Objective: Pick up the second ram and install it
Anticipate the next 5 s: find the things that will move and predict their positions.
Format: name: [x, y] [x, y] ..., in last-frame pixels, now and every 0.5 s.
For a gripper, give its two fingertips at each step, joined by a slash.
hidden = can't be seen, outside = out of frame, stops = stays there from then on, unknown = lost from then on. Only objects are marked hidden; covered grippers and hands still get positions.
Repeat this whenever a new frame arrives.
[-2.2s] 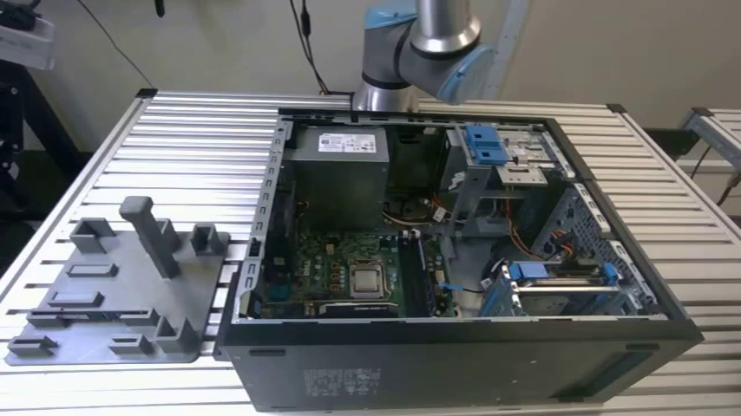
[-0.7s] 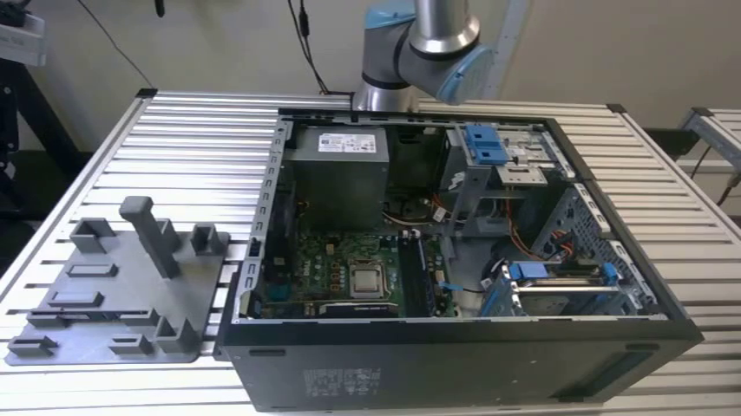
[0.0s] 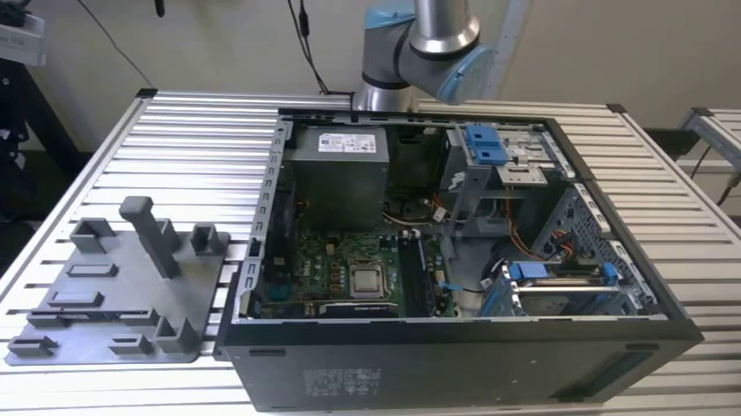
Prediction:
gripper: [31, 200]/[9, 225] [32, 197]/[6, 227] [34, 195]/[9, 225] [32, 197]/[8, 228] [36, 203]/[14, 233] [39, 209]/[18, 239] [43, 215]/[22, 246] [47, 220]/[27, 251] [49, 224]/[29, 254] stops

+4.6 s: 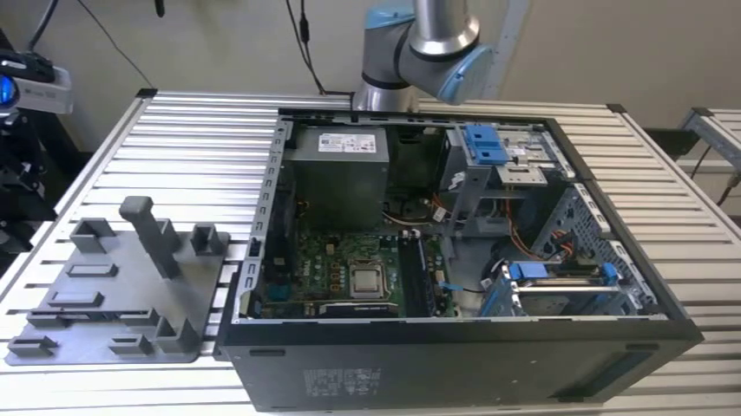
gripper: [50, 225]/[30, 255] [53, 229]/[33, 259] [56, 233]/[37, 263] [60, 237]/[42, 267] [64, 242]/[47, 272] [69, 247]/[52, 277] [73, 252]/[57, 281] [76, 256]/[61, 285] stops

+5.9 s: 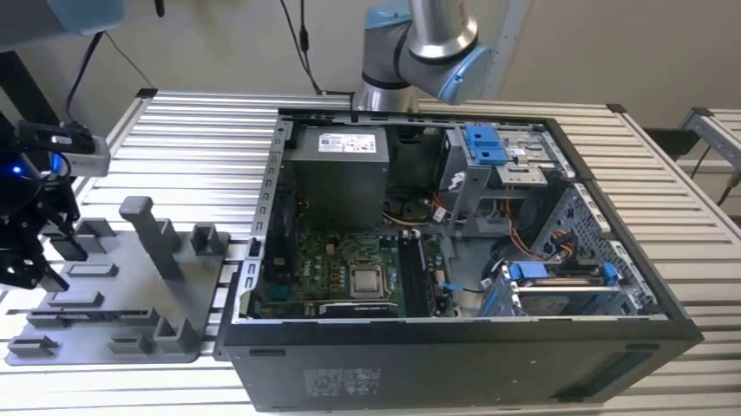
gripper: [82, 264]/[67, 293] [82, 267]/[67, 296] [80, 270]/[65, 299] [81, 273]/[67, 303] [85, 277]/[71, 306] [89, 280]/[75, 309] [92, 282]/[78, 311] [93, 285]/[79, 314] [93, 288]/[79, 317] [95, 291]/[81, 320] [96, 295]/[83, 324]

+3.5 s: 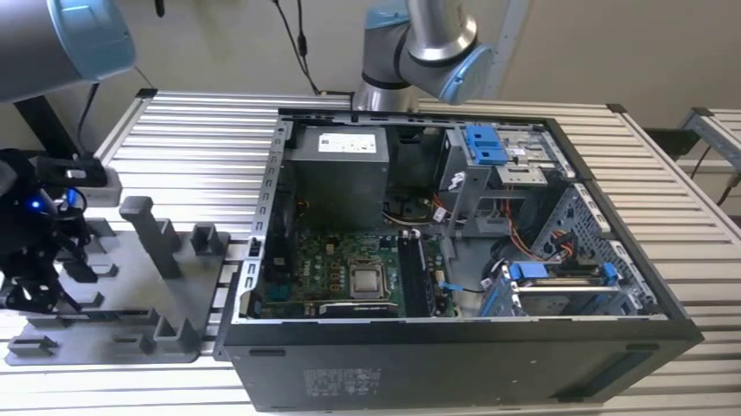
gripper: [93, 285]/[79, 314] [93, 288]/[79, 317] [95, 291]/[81, 320] [96, 295]/[83, 324] [97, 298]/[85, 326] [98, 299]/[86, 328] [99, 301]/[87, 330] [99, 303]/[88, 331] [99, 303]/[88, 331] [98, 307]/[90, 328] [96, 313]/[93, 321]

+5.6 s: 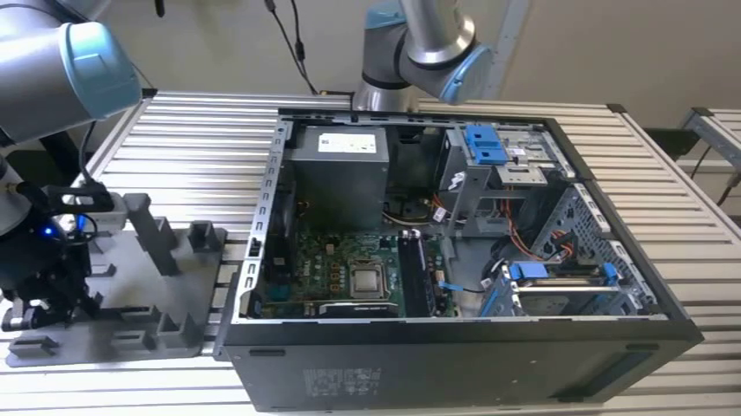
RAM stick: [93, 314] [93, 314] [93, 314] [93, 314] [90, 312] [87, 310] [84, 308] [83, 307] stops
gripper: [95, 316]/[94, 319] [95, 316]/[94, 319] [95, 316]/[94, 319] [95, 316]/[94, 319] [93, 315]/[92, 317] [90, 312]/[89, 314] [89, 309]/[87, 312] [88, 309]/[87, 312] [87, 308]/[86, 311] stops

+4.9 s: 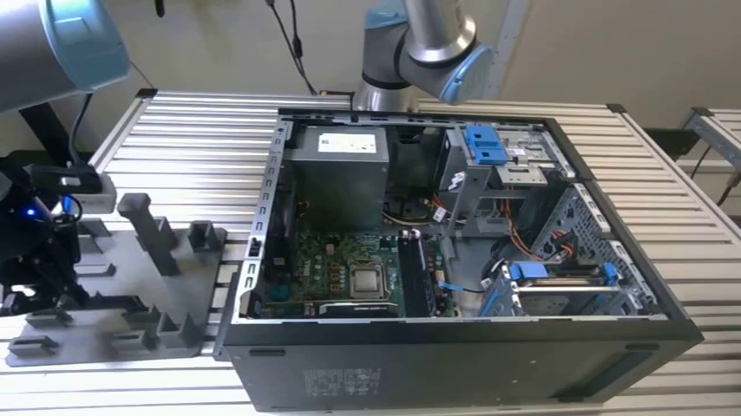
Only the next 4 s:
RAM stick: [79, 304] [78, 304] [77, 302] [75, 299] [72, 296] [70, 293] [68, 290] [65, 287] [64, 285]
gripper: [83, 304]/[82, 307] [83, 304]/[81, 307] [81, 302]/[80, 305] [79, 300]/[78, 303] [76, 297]/[75, 300] [72, 294]/[71, 297] [70, 291]/[68, 294] [67, 288]/[65, 291] [64, 285]/[63, 288]

